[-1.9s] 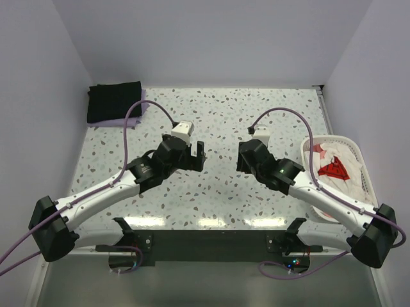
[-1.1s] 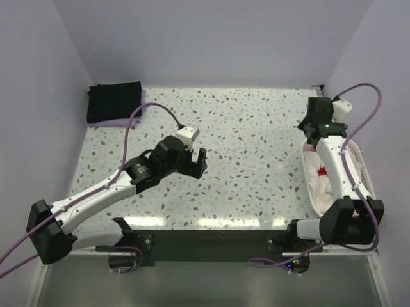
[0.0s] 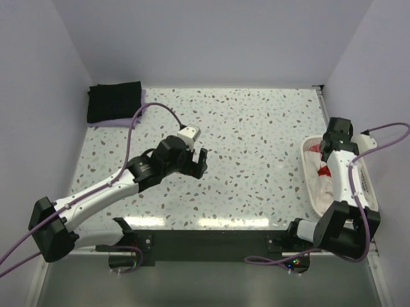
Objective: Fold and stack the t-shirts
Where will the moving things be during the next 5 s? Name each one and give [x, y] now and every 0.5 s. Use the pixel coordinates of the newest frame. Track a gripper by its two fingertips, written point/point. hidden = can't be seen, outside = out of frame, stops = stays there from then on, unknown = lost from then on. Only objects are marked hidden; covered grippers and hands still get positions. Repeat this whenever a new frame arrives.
white t-shirt with red print: [338, 175] [338, 175] [338, 175] [335, 172] [332, 149] [308, 118] [240, 132] [208, 149] stops
robot's left gripper: [186, 157]/[206, 166] [186, 157]/[206, 166] [186, 157]/[206, 166] [186, 157]/[206, 166] [185, 157]/[205, 165] [182, 155]/[202, 163] [165, 143]/[187, 146] [163, 167]/[183, 163] [165, 166]/[182, 161] [175, 166]/[181, 164] [182, 171]/[182, 171]
robot's right gripper: [334, 159]/[335, 162] [323, 161]/[331, 173] [324, 165]/[328, 172] [328, 160]/[328, 160] [344, 125]/[344, 125] [328, 89]/[328, 89] [249, 88]/[256, 90] [235, 156]/[250, 159] [228, 174]/[241, 181] [211, 173]/[223, 180] [196, 174]/[207, 181]

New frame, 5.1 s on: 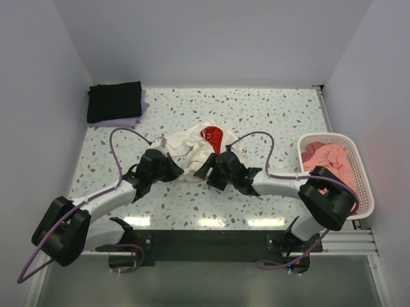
white t-shirt with red print: [206, 151] [206, 150] [207, 150] [211, 152] [215, 150] [218, 146] [221, 138] [220, 112] [217, 94] [212, 140] [206, 145]
robot's left gripper: [182, 170]/[182, 170] [190, 182]/[190, 182] [194, 186]/[194, 186] [189, 168]/[198, 168] [185, 165]/[199, 164] [189, 149]/[189, 149] [171, 116]/[171, 116] [144, 68]/[144, 68] [118, 49]/[118, 49] [145, 157]/[155, 150] [144, 175]/[153, 168]
robot's right gripper: [195, 174]/[207, 182] [195, 170]/[207, 178] [202, 174]/[203, 175] [232, 154]/[232, 154] [250, 149]/[250, 149] [259, 147]/[259, 147] [278, 109]/[278, 109] [297, 68]/[297, 68] [321, 59]/[321, 59] [262, 171]/[273, 180] [261, 165]/[272, 173]

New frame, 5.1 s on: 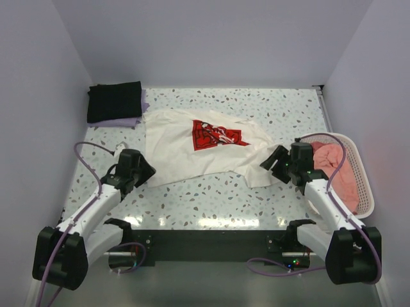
white t-shirt with red print: [204, 146] [204, 146] [203, 147] [199, 150] [198, 151] [198, 151] [200, 154] [201, 161] [199, 171] stops
robot's left gripper: [146, 177]/[154, 170] [146, 185]/[153, 179] [149, 180]/[149, 180] [124, 165]/[124, 165] [125, 166]/[125, 166] [126, 166]/[126, 166] [125, 160]/[125, 160] [114, 141]/[114, 141] [120, 151]/[120, 151] [121, 153]/[121, 153] [123, 154]/[123, 154]
robot's right gripper: [261, 165]/[272, 173] [261, 164]/[271, 172] [262, 163]/[272, 171] [263, 165]/[274, 173] [255, 172]/[266, 178] [262, 180]/[263, 180] [267, 173]/[267, 173] [277, 165]/[278, 165] [266, 192]/[275, 197] [261, 202]/[271, 208] [257, 204]/[267, 210]

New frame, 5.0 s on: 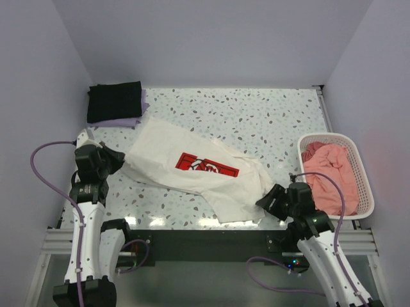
white t-shirt with red print: [199, 171] [199, 171] [197, 169] [195, 168] [197, 170] [198, 170] [206, 166] [207, 138] [204, 98] [197, 70] [197, 114]
robot's left gripper: [123, 154]/[123, 154] [123, 152]/[123, 152] [124, 152]/[124, 152] [123, 149]/[123, 149] [122, 147]/[122, 147] [122, 147]/[122, 147] [112, 129]/[112, 129] [119, 92]/[119, 92] [131, 36]/[131, 36] [101, 29]/[101, 29] [131, 125]/[131, 125]
robot's right gripper: [257, 204]/[267, 210] [249, 204]/[259, 209] [252, 207]/[253, 208] [252, 196]/[253, 196] [250, 209]/[254, 211] [253, 203]/[253, 203] [276, 156]/[276, 156] [265, 82]/[265, 82] [263, 28]/[263, 28] [290, 23]/[290, 23] [264, 150]/[264, 150]

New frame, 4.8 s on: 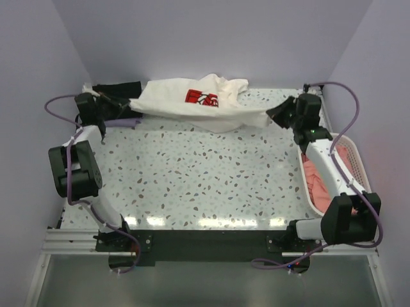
white t-shirt with red print: [199, 104] [195, 130] [195, 136] [195, 136] [197, 136] [205, 141] [209, 144] stops
robot's left gripper: [129, 100]/[129, 100] [125, 143]/[125, 143] [126, 160]/[126, 160] [129, 159]/[129, 159] [132, 160]/[132, 160] [131, 160]/[131, 160] [129, 162]/[129, 162] [115, 170]/[124, 160] [120, 184]/[127, 174] [123, 180]/[127, 174] [123, 180]/[127, 173]
robot's right gripper: [269, 111]/[269, 111] [249, 184]/[249, 184] [241, 180]/[253, 185] [251, 137]/[260, 142] [254, 135]/[256, 136] [270, 157]/[270, 157] [270, 166]/[278, 172] [248, 172]/[267, 181] [237, 208]/[257, 212] [240, 212]/[252, 213] [218, 220]/[230, 215]

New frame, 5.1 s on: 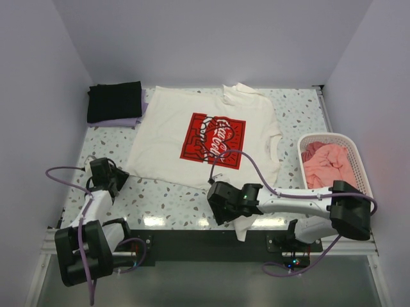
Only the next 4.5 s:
robot's left gripper: [124, 179]/[127, 174] [126, 173]/[126, 173] [123, 171]/[123, 171] [123, 169]/[123, 169] [123, 169]/[123, 169] [123, 169]/[123, 169] [123, 169]/[123, 169] [120, 170]/[120, 170] stops
robot's right gripper: [217, 221]/[228, 215] [220, 221]/[223, 220] [211, 223]/[211, 223] [203, 224]/[214, 219] [229, 225]/[243, 219] [229, 237]/[242, 228] [229, 238]/[233, 235] [238, 234]/[239, 233] [238, 231]/[250, 228] [243, 234]/[255, 233]

